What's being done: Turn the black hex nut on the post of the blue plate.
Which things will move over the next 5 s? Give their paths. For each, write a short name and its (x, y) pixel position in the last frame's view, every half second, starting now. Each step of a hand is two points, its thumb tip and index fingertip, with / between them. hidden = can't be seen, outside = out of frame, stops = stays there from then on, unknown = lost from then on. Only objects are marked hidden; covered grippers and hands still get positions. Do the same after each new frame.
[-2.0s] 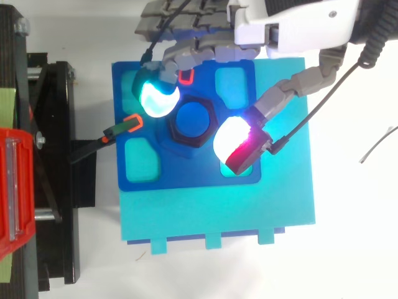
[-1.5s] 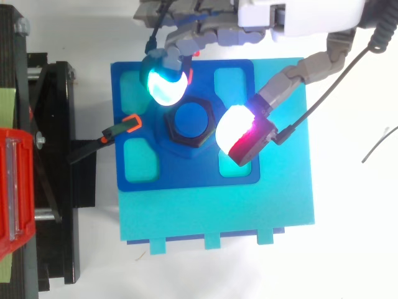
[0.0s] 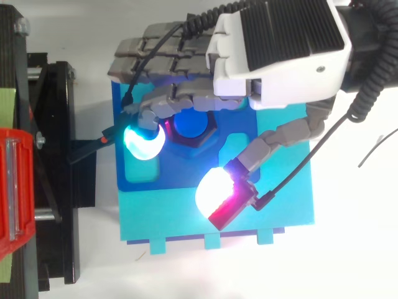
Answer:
five-fingered robot hand: (210, 211)/(144, 149) (198, 208)/(137, 149) (202, 196)/(142, 141) (211, 178)/(150, 126) (220, 154)/(155, 106) (223, 144)/(157, 93) (214, 155)/(149, 102) (204, 181)/(141, 127) (203, 191)/(143, 137) (207, 180)/(148, 127) (212, 166)/(151, 116)

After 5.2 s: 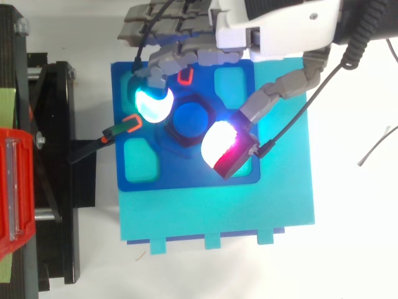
five-fingered robot hand: (215, 161)/(153, 112) (225, 141)/(164, 94) (214, 155)/(150, 102) (203, 169)/(137, 111) (199, 199)/(137, 142) (204, 194)/(145, 140) (208, 186)/(149, 134) (213, 173)/(151, 123) (219, 158)/(155, 109) (224, 142)/(158, 92) (214, 155)/(148, 101)

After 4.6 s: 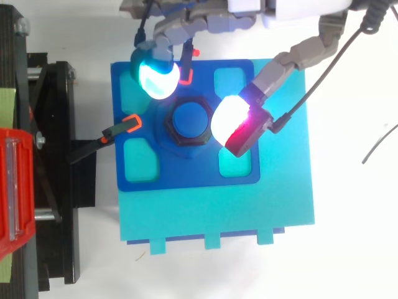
black hex nut: (190, 121) (190, 121) (190, 121) (190, 121) (190, 121) (190, 121) (191, 115) (191, 113) (191, 111) (190, 117) (190, 120)
five-fingered robot hand: (225, 138)/(158, 88) (212, 159)/(145, 105) (203, 196)/(141, 140) (199, 209)/(143, 154) (200, 199)/(147, 152) (204, 188)/(150, 146) (206, 177)/(151, 137) (206, 174)/(151, 134) (205, 172)/(151, 132) (203, 181)/(151, 137) (206, 178)/(151, 124)

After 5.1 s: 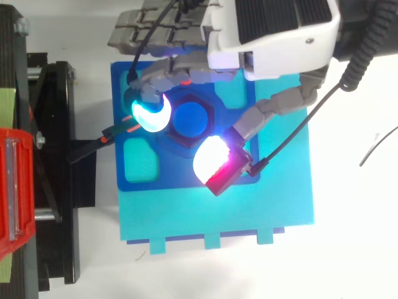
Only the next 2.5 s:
five-fingered robot hand: (206, 177)/(151, 121) (251, 163)/(193, 98) (326, 134)/(257, 57) (371, 116)/(307, 41) (397, 113)/(344, 41) (397, 103)/(348, 30)

